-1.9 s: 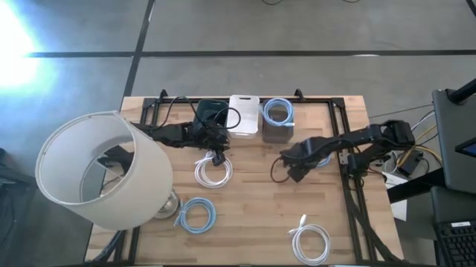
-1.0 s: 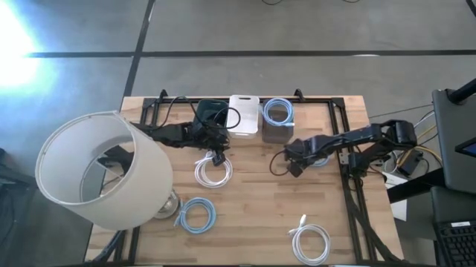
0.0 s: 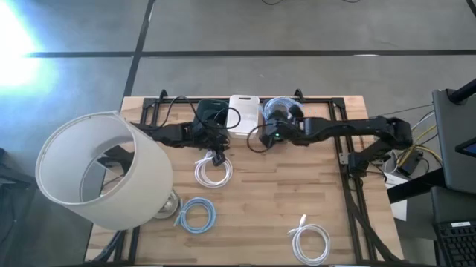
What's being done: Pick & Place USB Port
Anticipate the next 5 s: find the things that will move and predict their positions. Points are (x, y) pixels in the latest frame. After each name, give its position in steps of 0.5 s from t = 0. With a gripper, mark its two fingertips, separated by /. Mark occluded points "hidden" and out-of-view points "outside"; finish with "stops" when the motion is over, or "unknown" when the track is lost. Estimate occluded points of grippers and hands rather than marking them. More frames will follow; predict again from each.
robot's right gripper: (272, 120)/(272, 120) (270, 126)/(271, 125) (267, 125)/(269, 122) (269, 129)/(273, 124) (271, 129)/(275, 124) (282, 122)/(286, 118) (286, 110)/(291, 107) (287, 111)/(290, 108) (293, 110)/(293, 110) (295, 103)/(295, 103) (273, 121)/(273, 121)

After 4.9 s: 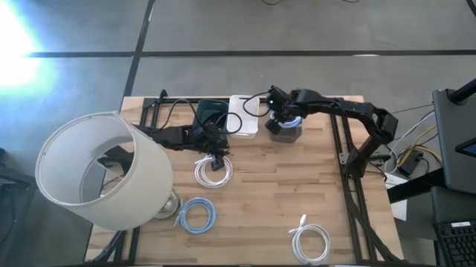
coiled blue cable: (197, 215) (197, 215) (197, 215) (197, 215) (197, 215) (197, 215) (199, 213) (213, 201) (231, 181) (234, 176) (238, 171)
lamp with white shade: (106, 171) (100, 186) (98, 192) stops
robot's left gripper: (229, 147)/(230, 152) (229, 180)/(228, 184) (223, 183)/(220, 191) (224, 181)/(221, 189) (225, 178)/(221, 186) (215, 192)/(211, 199) (209, 197)/(205, 202) (221, 188)/(221, 189) (234, 163)/(234, 164) (237, 158)/(237, 159) (241, 156)/(241, 157)
robot's right gripper: (278, 116)/(278, 116) (264, 143)/(264, 143) (262, 147)/(262, 147) (254, 140)/(254, 140) (255, 144)/(255, 141) (254, 150)/(254, 144) (252, 150)/(252, 143) (254, 150)/(255, 143) (246, 164)/(247, 158) stops

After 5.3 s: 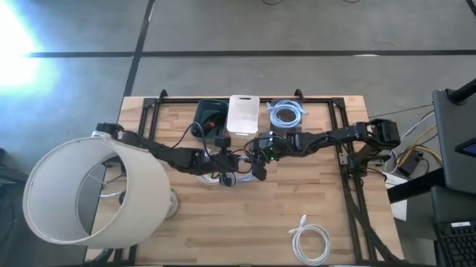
coiled blue cable: (240, 168) (245, 152) (275, 115) (286, 117) stops
coiled white cable: (214, 169) (214, 169) (214, 169) (214, 169) (214, 169) (214, 169) (215, 168) (216, 166) (219, 166) (223, 167) (227, 167)
robot's left gripper: (241, 156)/(241, 158) (240, 154)/(241, 160) (240, 154)/(240, 160) (239, 154)/(240, 160) (239, 154)/(240, 160) (233, 162)/(232, 168) (225, 162)/(224, 168) (225, 155)/(224, 160) (227, 157)/(227, 157) (231, 153)/(230, 158) (230, 151)/(229, 158)
robot's right gripper: (245, 161)/(245, 160) (255, 146)/(255, 146) (282, 112)/(282, 112) (292, 123)/(292, 123) (292, 119)/(295, 117) (292, 122)/(298, 117) (272, 132)/(276, 127) (271, 135)/(275, 129) (274, 138)/(277, 134) (278, 142)/(281, 137) (278, 142)/(281, 138)

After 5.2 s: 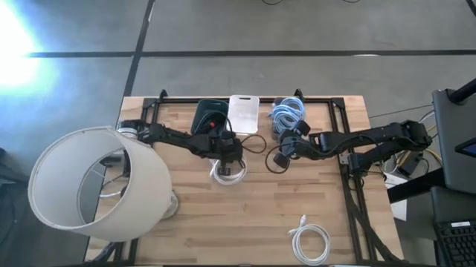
coiled white cable: (228, 168) (246, 158) (248, 126) (242, 114) stops
coiled white cable: (310, 243) (310, 243) (310, 243) (310, 243) (310, 243) (310, 243) (310, 243) (310, 243) (310, 243) (308, 242) (291, 228)
lamp with white shade: (102, 185) (100, 188) (105, 177) (106, 172) (106, 172) (106, 171) (106, 173) (104, 178) (102, 182) stops
robot's left gripper: (234, 154)/(234, 155) (252, 140)/(252, 140) (250, 109)/(250, 109) (239, 98)/(240, 98) (236, 100)/(237, 104) (233, 92)/(235, 99) (235, 96)/(237, 103) (249, 123)/(250, 129) (253, 134)/(254, 140) (252, 136)/(253, 142) (255, 147)/(255, 153)
robot's right gripper: (277, 142)/(280, 138) (277, 142)/(279, 138) (277, 142)/(280, 139) (277, 142)/(279, 139) (277, 142)/(279, 139) (277, 142)/(279, 138) (276, 147)/(278, 144) (281, 178)/(283, 173) (307, 228)/(308, 222) (311, 231)/(312, 226) (296, 222)/(296, 221)

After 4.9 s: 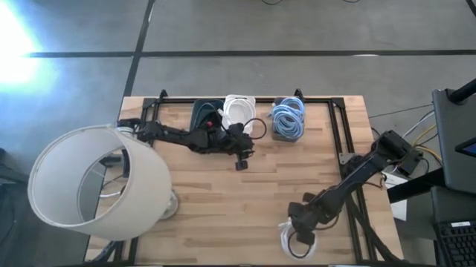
coiled white cable: (298, 238) (266, 185) (248, 127) (240, 117) stops
lamp with white shade: (102, 183) (102, 182) (106, 173) stops
robot's left gripper: (254, 144)/(255, 150) (255, 138)/(255, 145) (238, 125)/(240, 132) (212, 105)/(216, 110) (215, 109)/(219, 114) (216, 111)/(220, 116) (225, 127)/(227, 133) (207, 135)/(209, 142) (196, 142)/(197, 148) (189, 144)/(190, 151) (187, 144)/(187, 151)
robot's right gripper: (302, 225)/(302, 225) (273, 175)/(273, 174) (253, 110)/(253, 110) (245, 106)/(245, 105) (238, 108)/(239, 105) (242, 108)/(244, 103) (262, 125)/(264, 118) (283, 137)/(284, 130) (295, 144)/(296, 137) (305, 154)/(304, 146) (305, 155)/(305, 148)

